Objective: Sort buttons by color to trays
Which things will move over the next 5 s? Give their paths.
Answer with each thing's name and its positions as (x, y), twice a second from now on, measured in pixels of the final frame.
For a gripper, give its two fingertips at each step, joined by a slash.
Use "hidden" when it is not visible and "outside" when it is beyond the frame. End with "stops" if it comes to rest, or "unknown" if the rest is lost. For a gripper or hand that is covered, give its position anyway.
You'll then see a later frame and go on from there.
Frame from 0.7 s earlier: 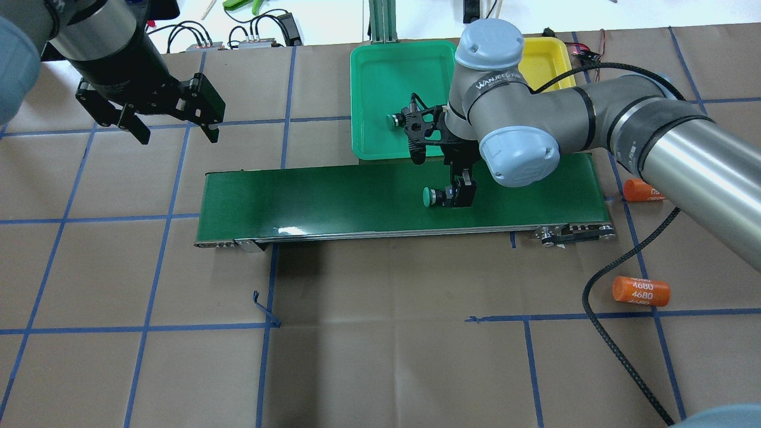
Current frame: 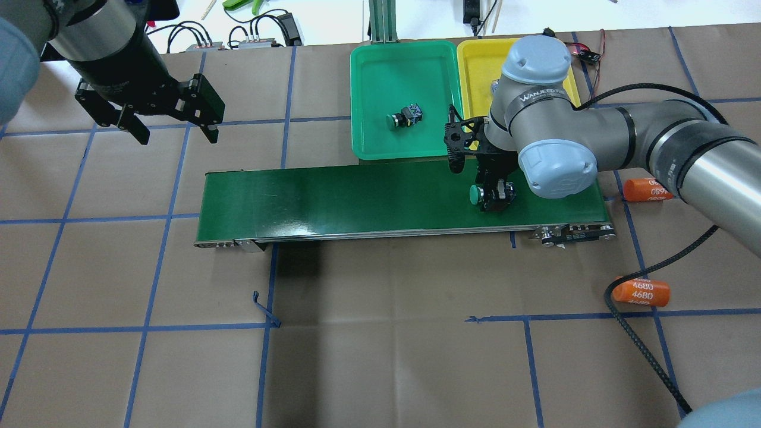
green push button: (490, 194) (513, 185) (522, 164) (502, 119) (466, 84) (411, 79) (398, 87) stops
robot's right gripper: (487, 210)/(481, 178) (505, 200)/(502, 186) (524, 159)/(521, 144) (486, 102)/(482, 88) (431, 74)/(429, 61) (406, 84)/(403, 64) (423, 86)/(423, 49) (455, 103)/(481, 71) (507, 126)/(553, 106) (514, 123)/(568, 111) (533, 145)/(599, 142)

